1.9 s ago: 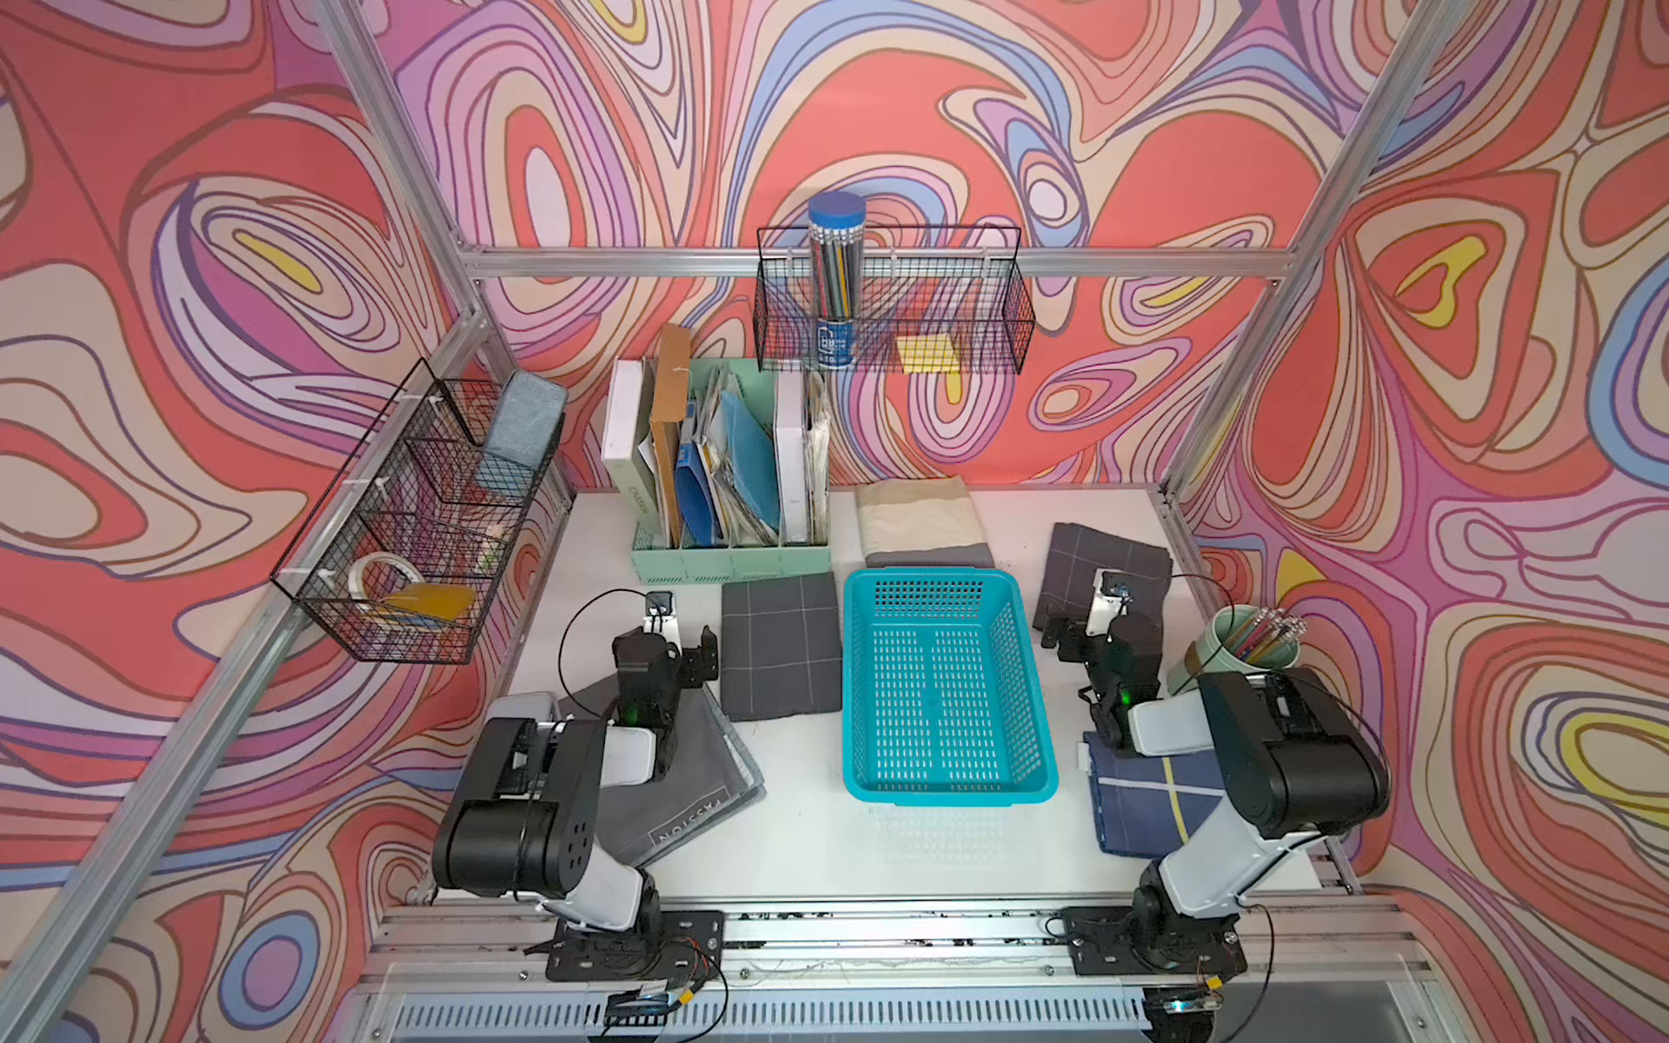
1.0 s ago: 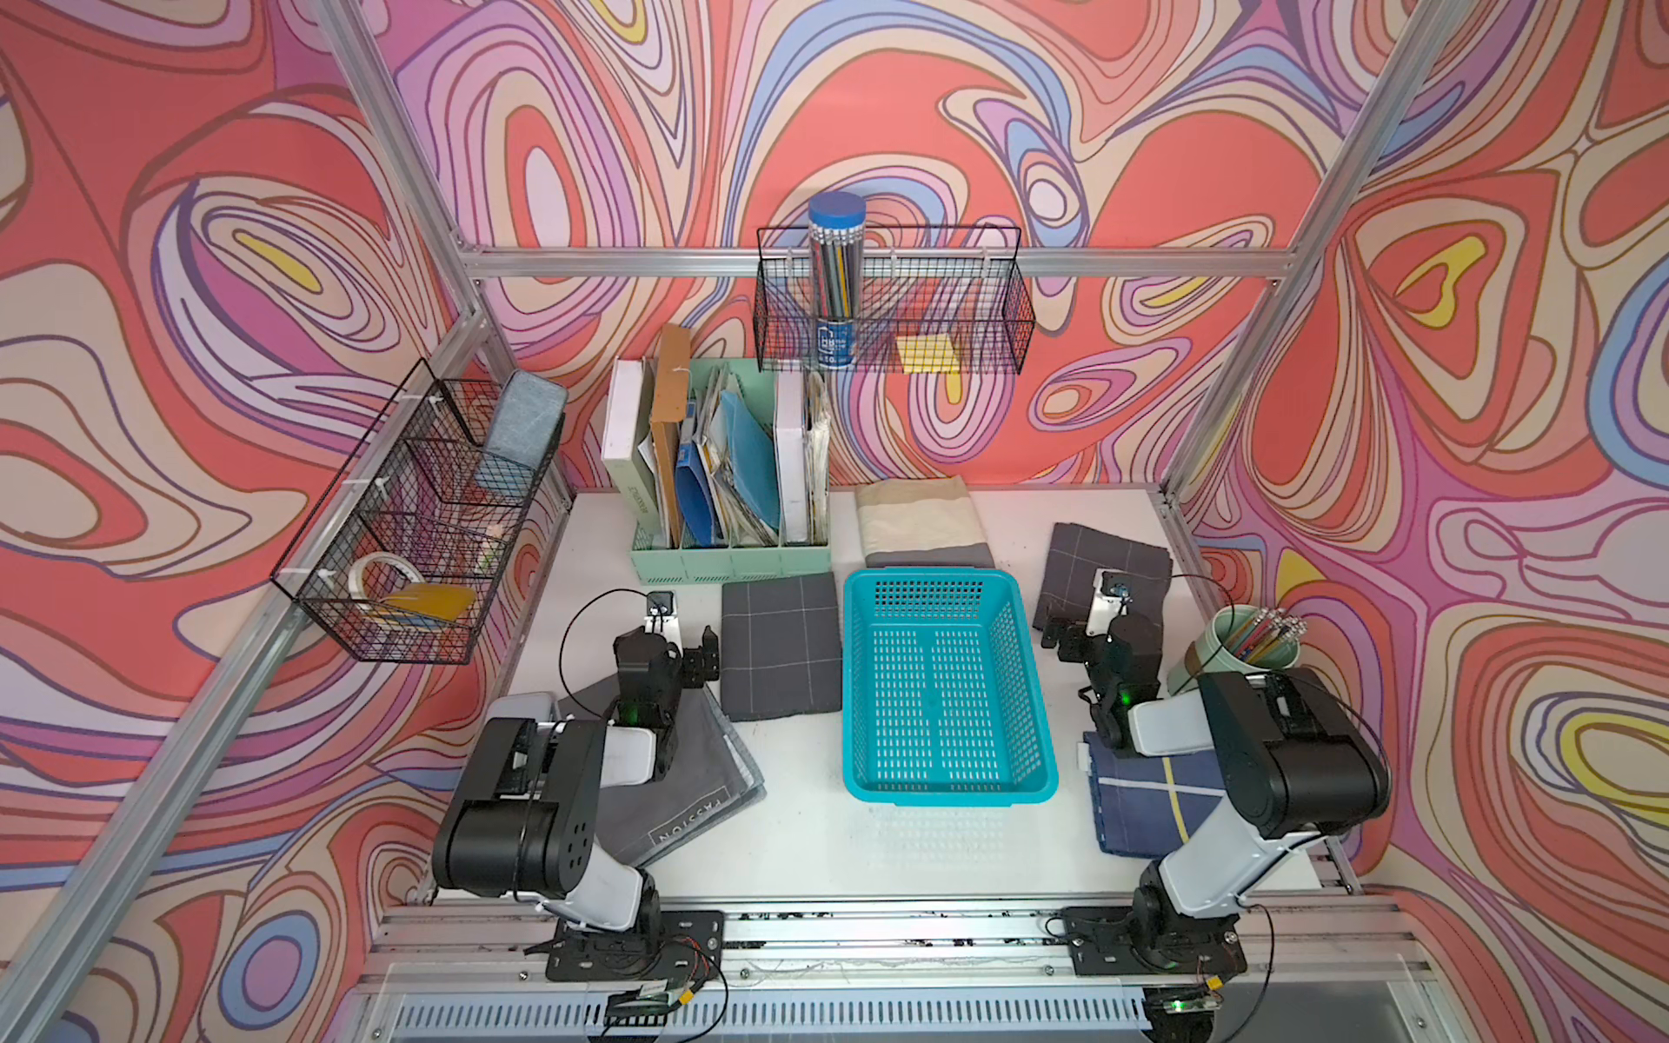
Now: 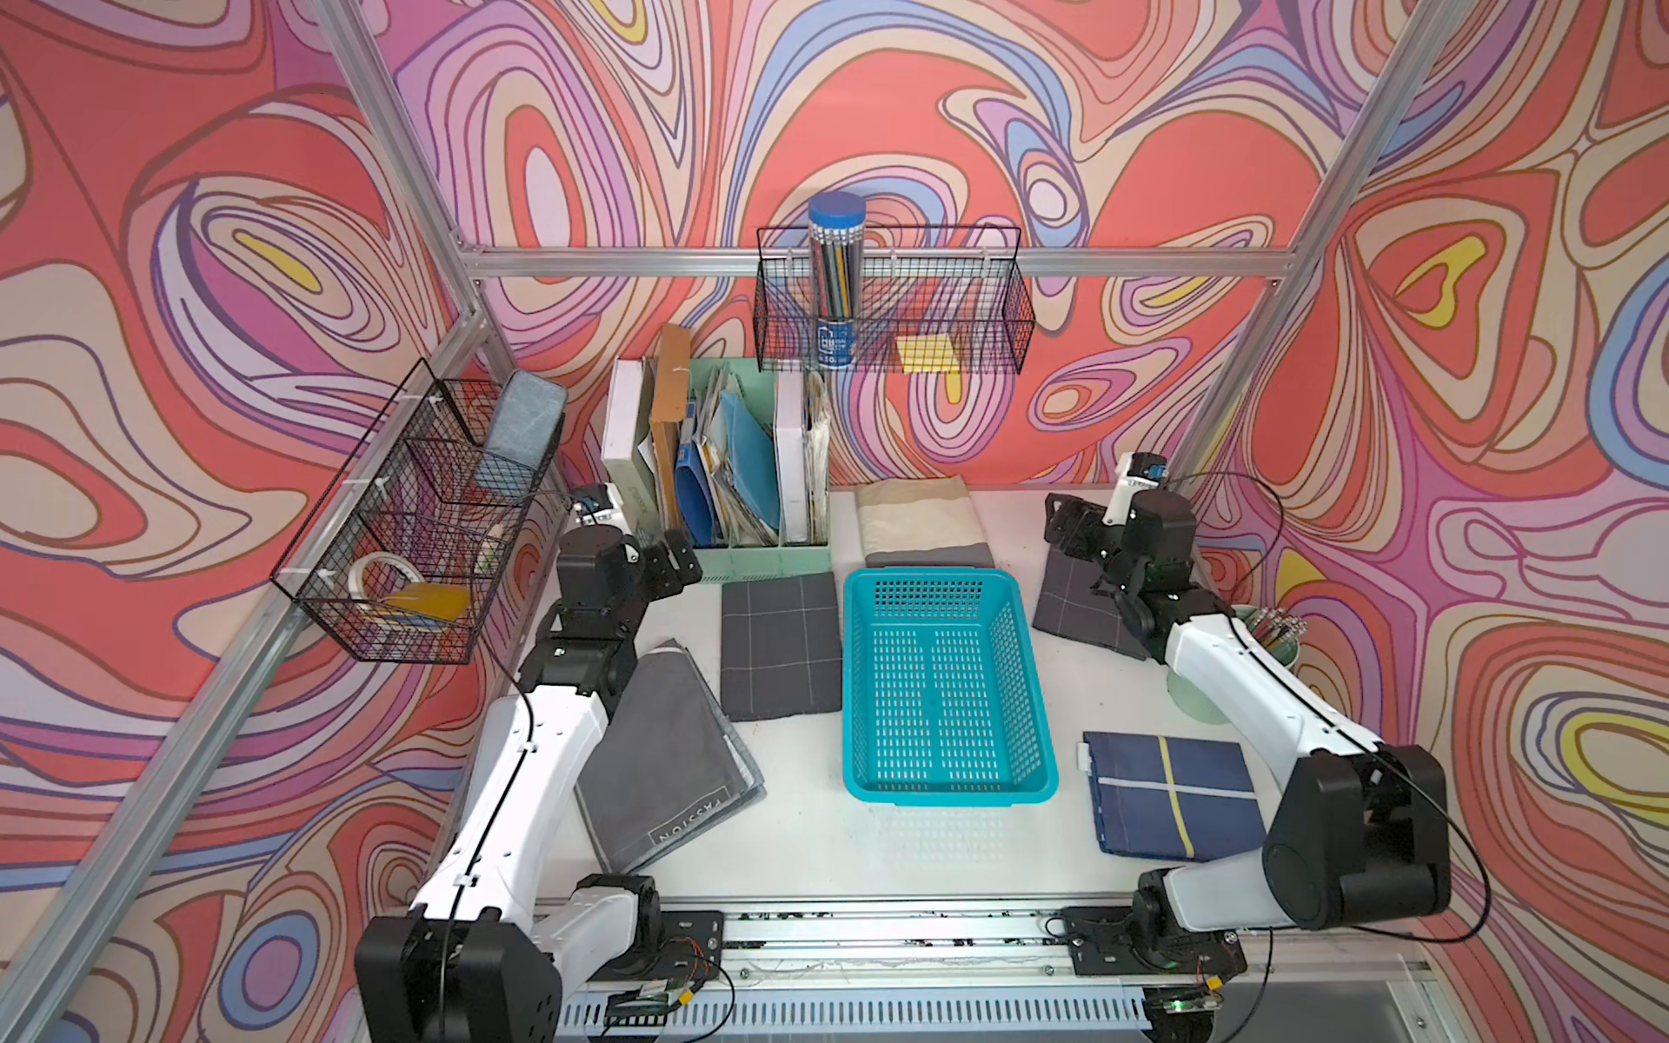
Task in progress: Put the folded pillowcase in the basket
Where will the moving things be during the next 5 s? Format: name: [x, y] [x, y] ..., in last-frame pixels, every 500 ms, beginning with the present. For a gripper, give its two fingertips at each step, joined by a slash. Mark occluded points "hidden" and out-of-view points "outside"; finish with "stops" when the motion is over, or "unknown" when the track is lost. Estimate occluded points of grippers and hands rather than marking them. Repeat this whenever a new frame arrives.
robot's left gripper: [623, 551]/[688, 533] [692, 586]/[694, 584] [726, 582]/[727, 582] [748, 559]/[761, 555] [742, 626]/[766, 618] [708, 645]/[740, 641] [714, 645]/[742, 638] [731, 650]/[753, 642] [746, 647]/[758, 641] [755, 631]/[756, 630] [771, 581]/[772, 581]
robot's right gripper: [1051, 499]/[1099, 512] [1052, 523]/[1052, 523] [1044, 534]/[1047, 535] [1035, 536]/[1053, 539] [1032, 540]/[1055, 544] [1025, 544]/[1051, 548] stops

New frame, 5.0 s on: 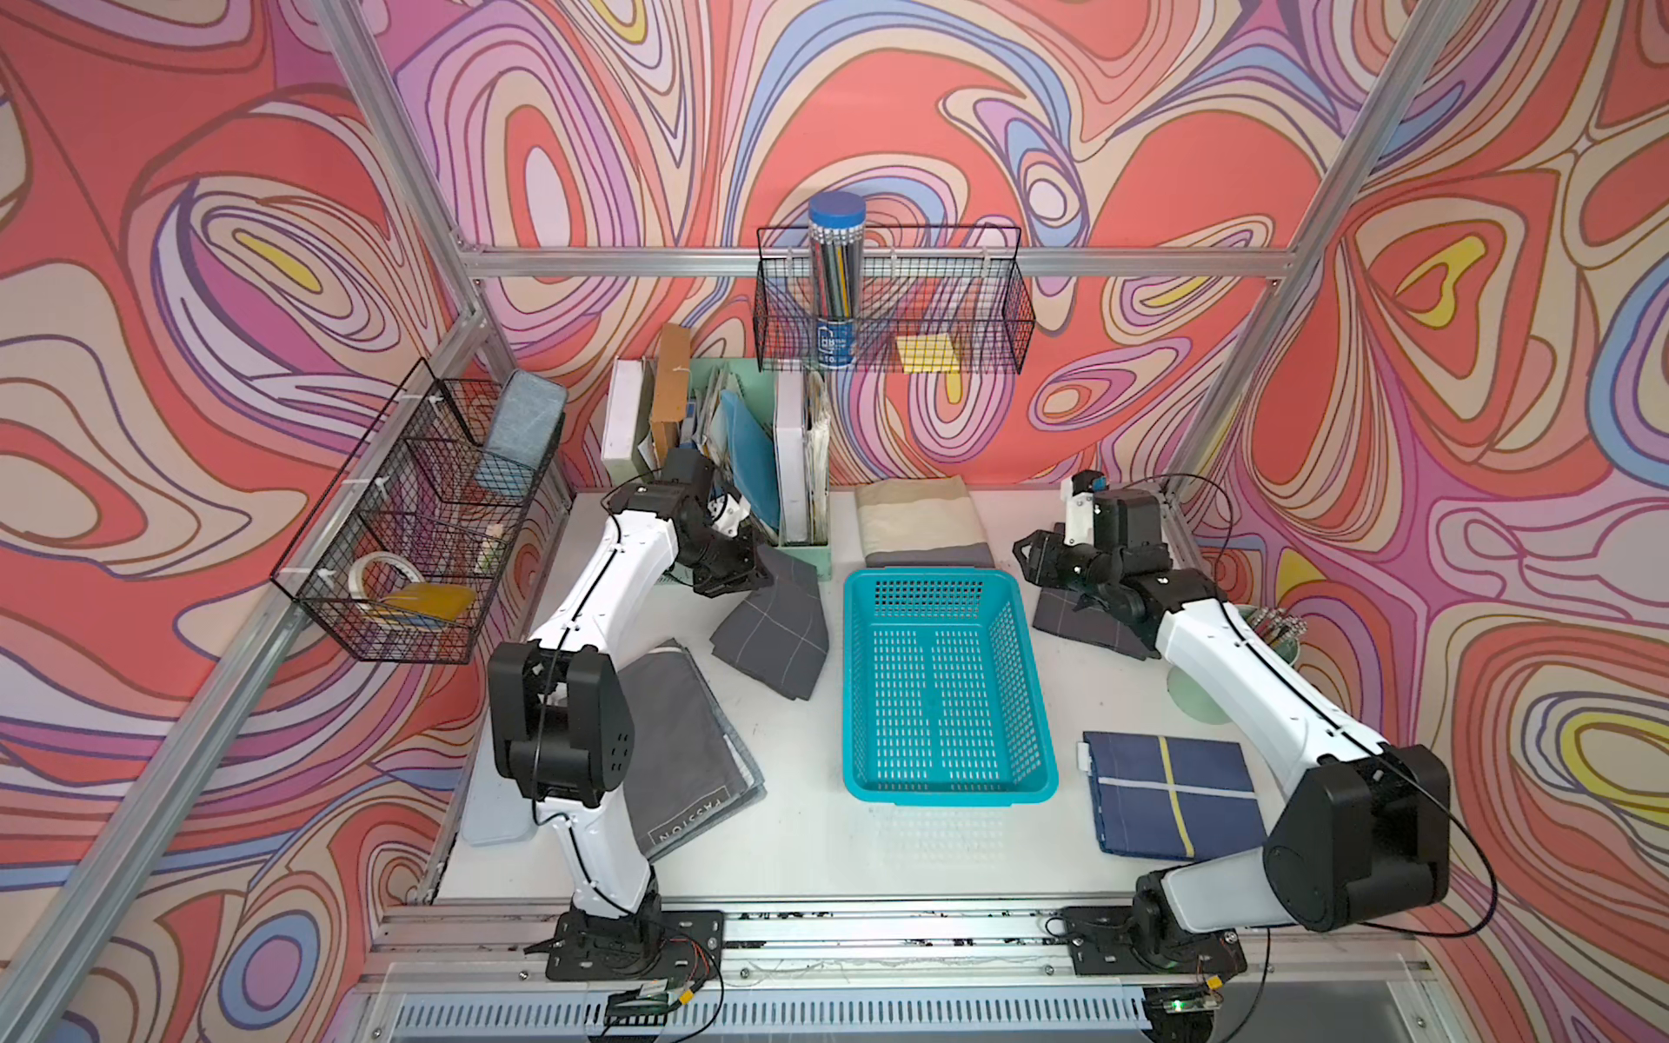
dark grey checked pillowcase: [775, 626] [775, 592] [884, 629] [951, 688] [945, 714] [933, 713] [928, 712] [918, 711] [888, 706] [858, 702] [831, 699]
teal plastic basket: [944, 683] [944, 683] [944, 683] [944, 683] [944, 683] [940, 687] [939, 688] [928, 687] [895, 683] [862, 679] [830, 676]
robot's left gripper: [769, 582]/[771, 582] [777, 536]/[778, 536] [911, 543]/[912, 543] [934, 658]/[936, 657] [936, 666]/[937, 665] [879, 667]/[938, 663] [899, 635]/[900, 635] [824, 635]/[830, 635] [816, 645]/[822, 644] [806, 615]/[813, 614] [804, 615]/[811, 614]
robot's right gripper: [1017, 548]/[1043, 551] [1026, 544]/[1053, 548] [1121, 544]/[1150, 555] [1132, 544]/[1161, 555] [1130, 539]/[1158, 551] [1121, 539]/[1153, 552] [1121, 544]/[1124, 546] [1038, 591]/[1066, 599] [995, 661]/[1010, 666] [926, 655]/[932, 656] [878, 654]/[897, 658]

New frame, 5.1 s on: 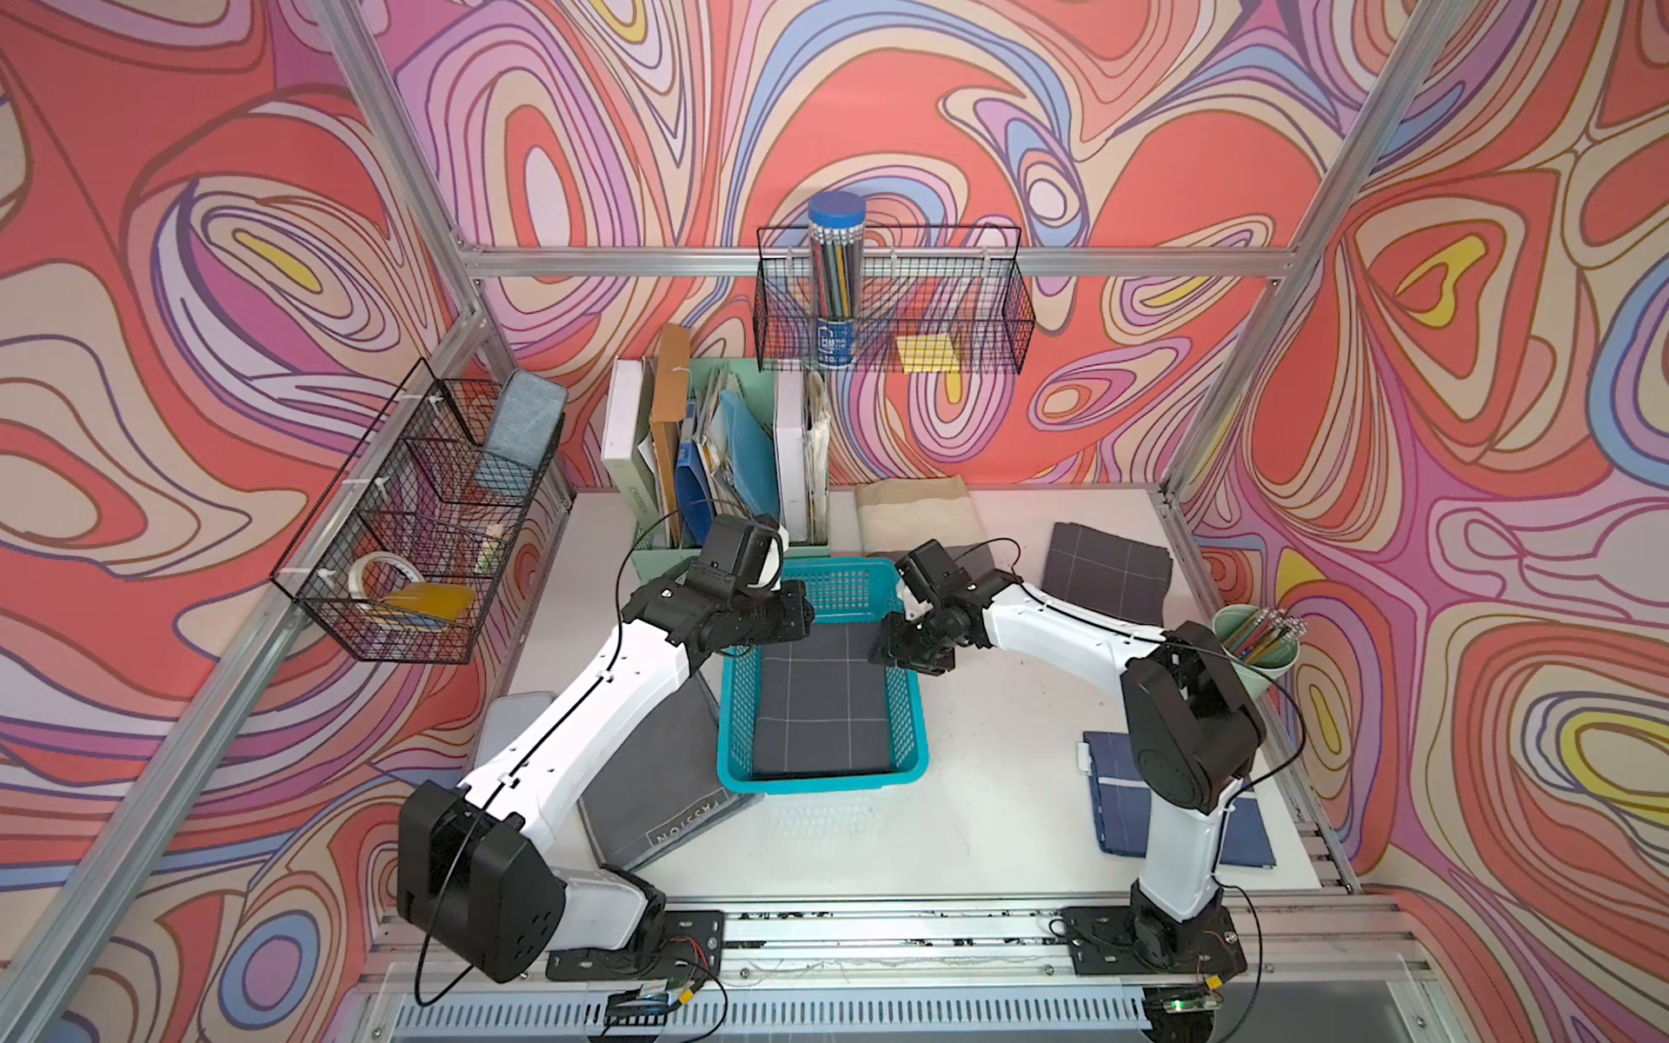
dark grey checked pillowcase: [1103, 589] [1103, 589] [1103, 589] [1100, 593] [1093, 600] [1033, 644] [1033, 644] [1040, 673] [1048, 688] stops
navy pillowcase with yellow stripe: [1173, 795] [1173, 795] [1173, 795] [1173, 795] [1173, 795] [1173, 795] [1173, 795] [1192, 808] [1207, 821] stops
robot's left gripper: [803, 615]/[813, 614] [802, 619]/[824, 616] [806, 619]/[824, 617] [815, 620]/[833, 618] [845, 605]/[862, 602] [917, 621]/[935, 618] [962, 632]/[980, 630] [970, 637]/[988, 635] [979, 663]/[1003, 664] [969, 687]/[999, 688] [970, 695]/[1002, 694]
robot's right gripper: [873, 659]/[901, 664] [892, 634]/[928, 637] [1040, 594]/[1040, 594] [1064, 579]/[1064, 579] [1056, 621]/[1056, 621] [1026, 701]/[1026, 701] [1017, 637]/[1017, 637] [1022, 694]/[1022, 694] [1064, 688]/[1064, 688] [1093, 682]/[1093, 682] [1088, 689]/[1089, 689]

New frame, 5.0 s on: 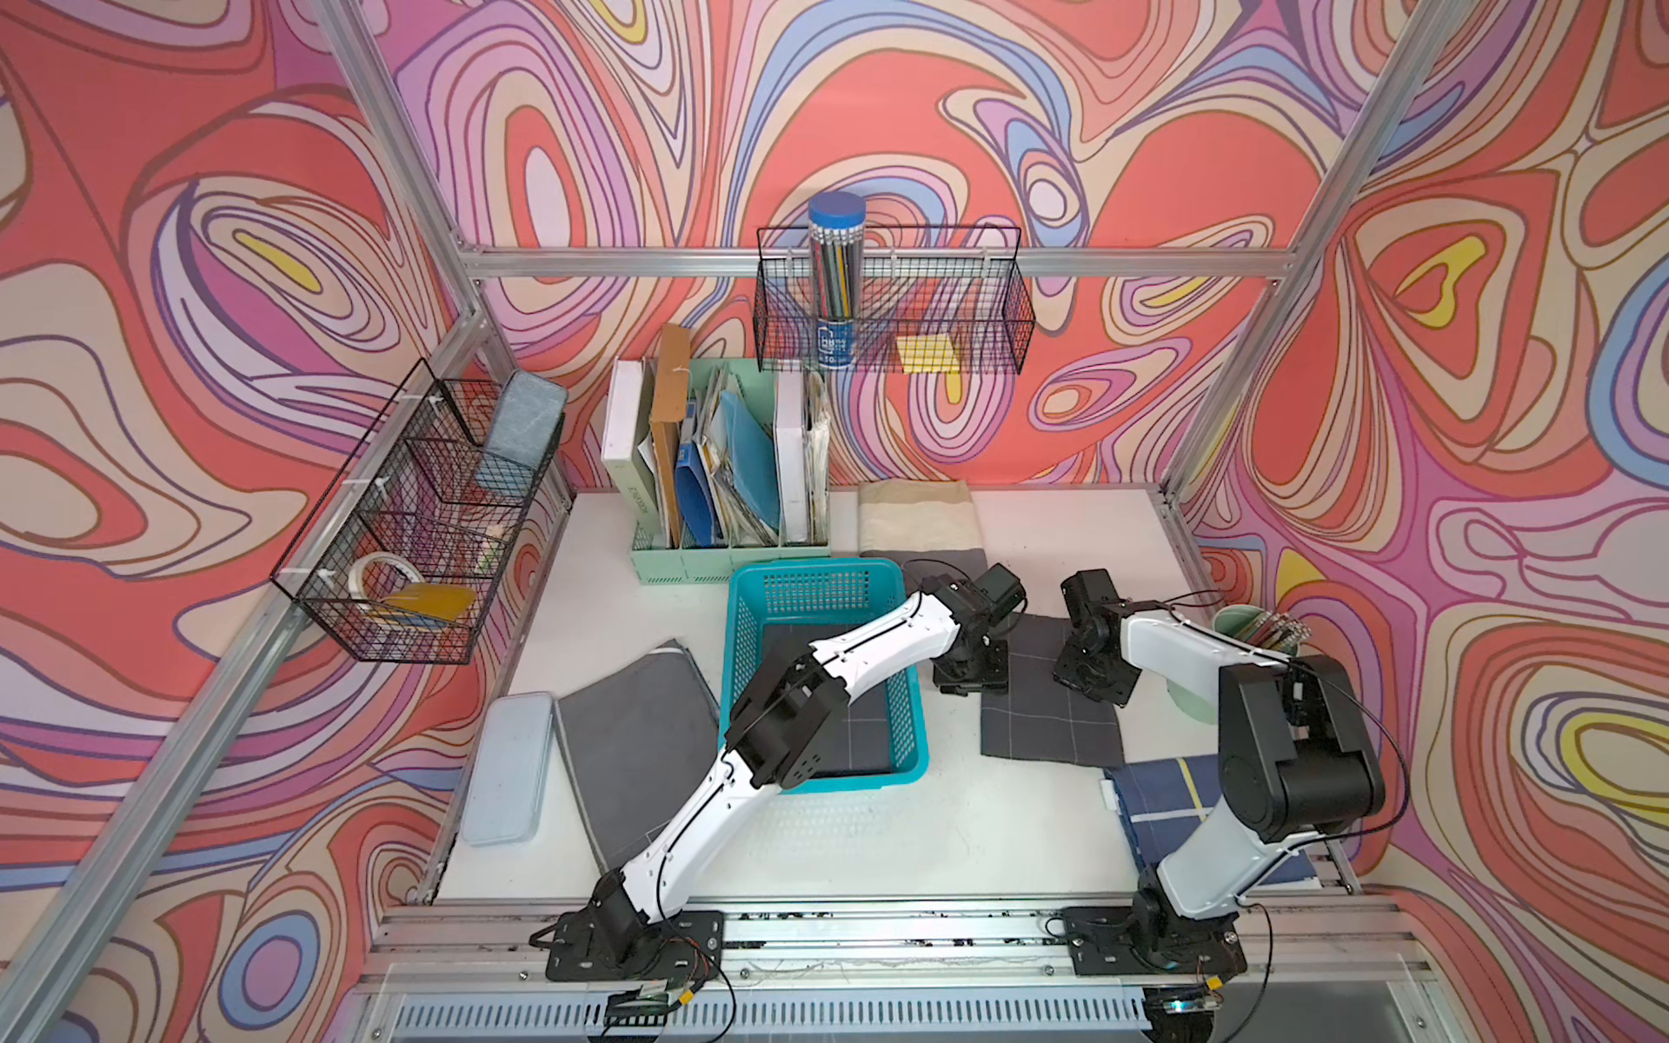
dark grey checked pillowcase: [1048, 688] [1048, 688] [1051, 688] [1056, 688] [1052, 688] [1048, 688] [1048, 688] [1045, 688] [1023, 683] [972, 681] [863, 673]
robot's left gripper: [970, 695]/[1002, 694] [982, 690]/[1013, 689] [1009, 693]/[1016, 692] [1031, 680]/[1042, 679] [1018, 690]/[1043, 689] [990, 694]/[1025, 694] [992, 696]/[1024, 695] [1008, 687]/[1010, 687] [1016, 653]/[1018, 653] [972, 639]/[974, 640] [832, 650]/[835, 650]
robot's right gripper: [1088, 689]/[1089, 689] [1083, 688]/[1083, 688] [1080, 687]/[1080, 687] [1073, 683]/[1073, 683] [1068, 681]/[1068, 681] [1064, 680]/[1064, 680] [1062, 680]/[1063, 680] [1061, 681]/[1061, 681] [1106, 636]/[1107, 637] stops

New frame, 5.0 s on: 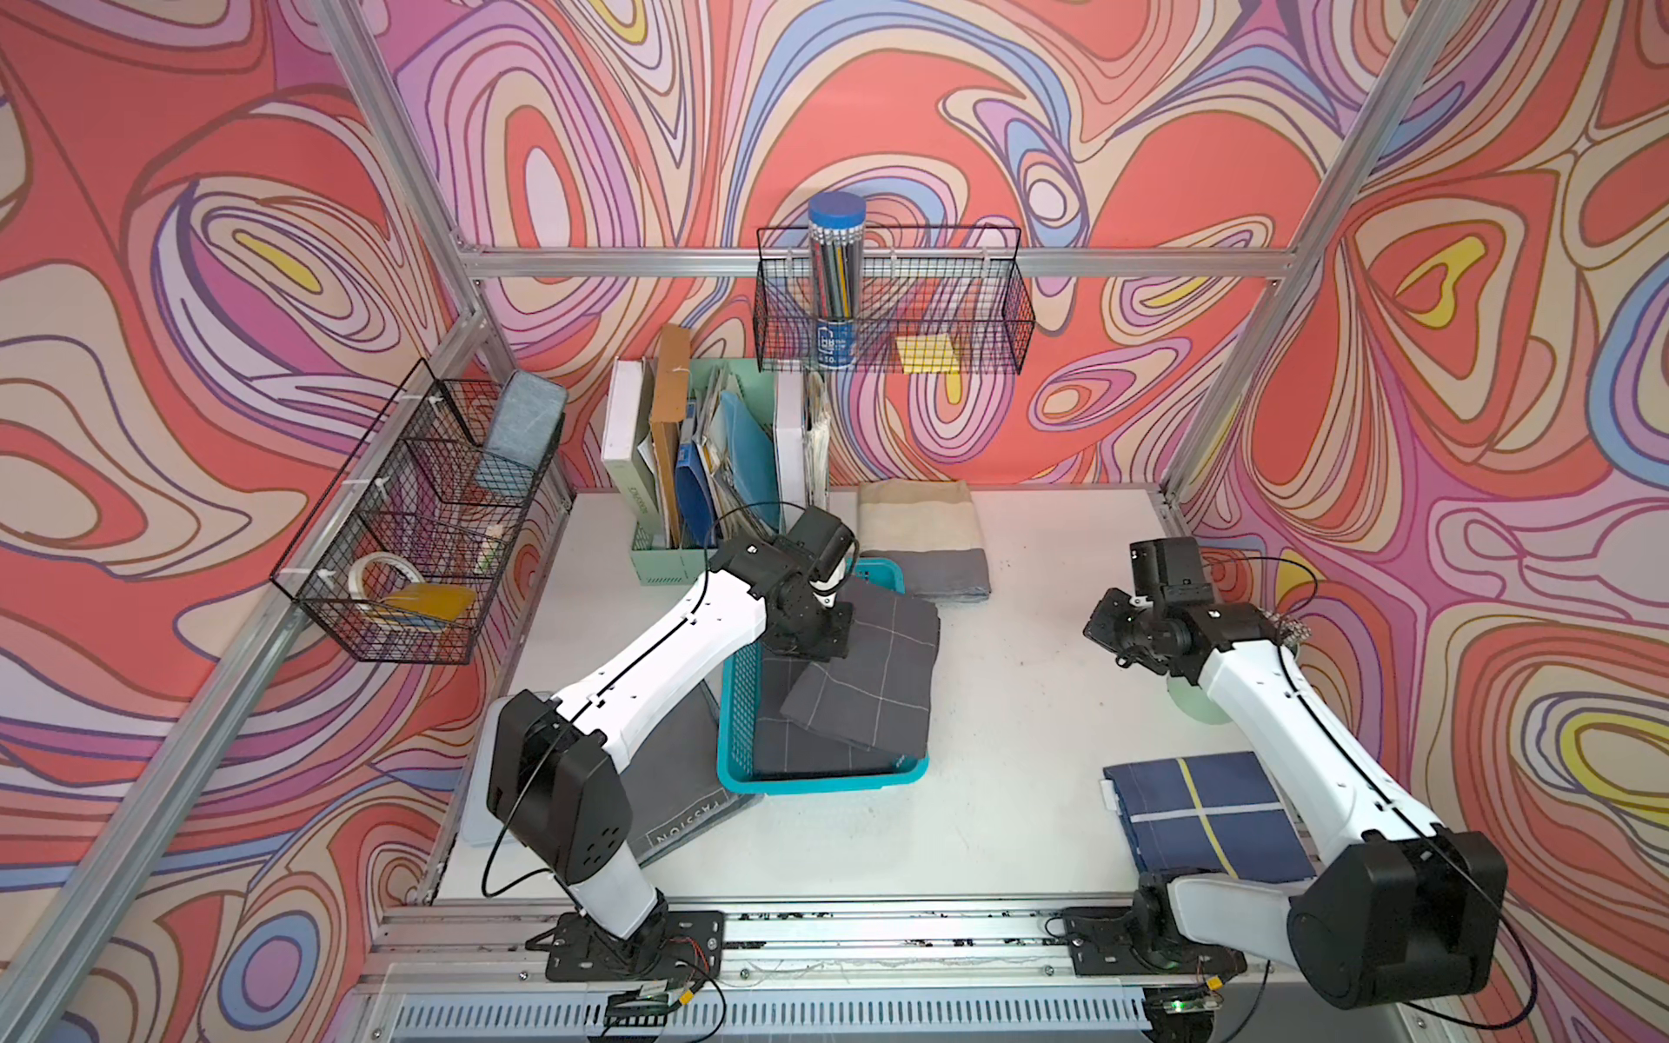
dark grey checked pillowcase: [863, 673] [827, 698] [821, 696] [819, 696] [821, 699] [827, 707] [911, 703] [961, 694] stops
teal plastic basket: [821, 675] [821, 675] [821, 675] [821, 675] [824, 678] [830, 688] [915, 686] [967, 680] stops
robot's left gripper: [832, 650]/[835, 650] [803, 676]/[806, 677] [785, 682]/[788, 682] [764, 689]/[825, 676] [746, 620]/[814, 607] [705, 632]/[773, 614] [720, 634]/[786, 616] [727, 653]/[791, 632] [671, 696]/[728, 657] [694, 734]/[695, 733] [723, 734]/[723, 733]
robot's right gripper: [1108, 629]/[1108, 629] [1106, 629]/[1106, 629] [1102, 629]/[1102, 629] [1083, 623]/[1096, 630] [928, 644]/[952, 649] [894, 660]/[897, 661] [1009, 693]/[1014, 694] [1054, 688]/[1075, 695] [1082, 665]/[1109, 675] [1088, 656]/[1088, 656] [1075, 633]/[1075, 633]

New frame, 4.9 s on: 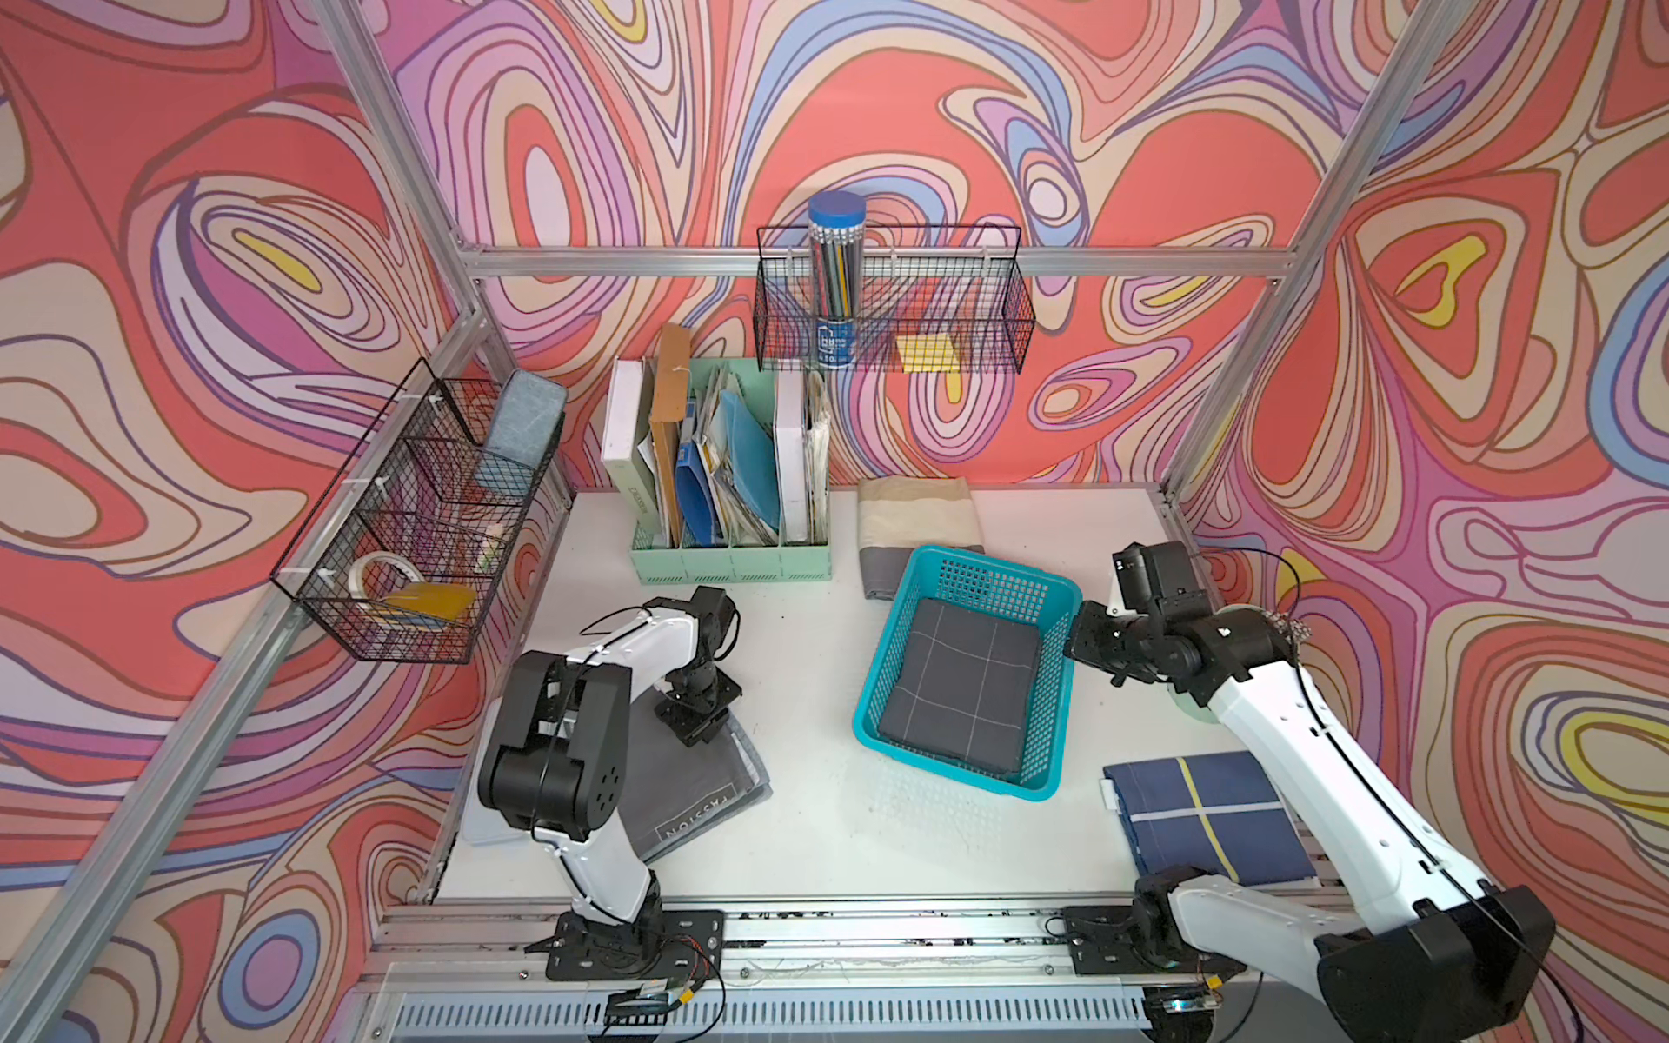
grey pillowcase with lettering: [670, 756] [756, 714] [772, 697] [775, 694] [775, 694] [775, 694] [775, 694] [776, 693] stops
robot's left gripper: [710, 740]/[711, 740] [795, 693]/[796, 693] [791, 677]/[819, 665] [700, 714]/[747, 691] [685, 747]/[719, 717] [697, 736]/[732, 704] [706, 719]/[736, 691] [720, 709]/[728, 701] [728, 699]/[728, 698] stops
robot's right gripper: [1077, 639]/[1077, 639] [1072, 625]/[1072, 625] [964, 653]/[983, 656] [872, 643]/[897, 643] [790, 641]/[790, 641] [794, 660]/[794, 660] [797, 663]/[797, 663] [797, 663]/[797, 663] [794, 664]/[803, 663] [742, 735]/[777, 710] [762, 749]/[801, 716]

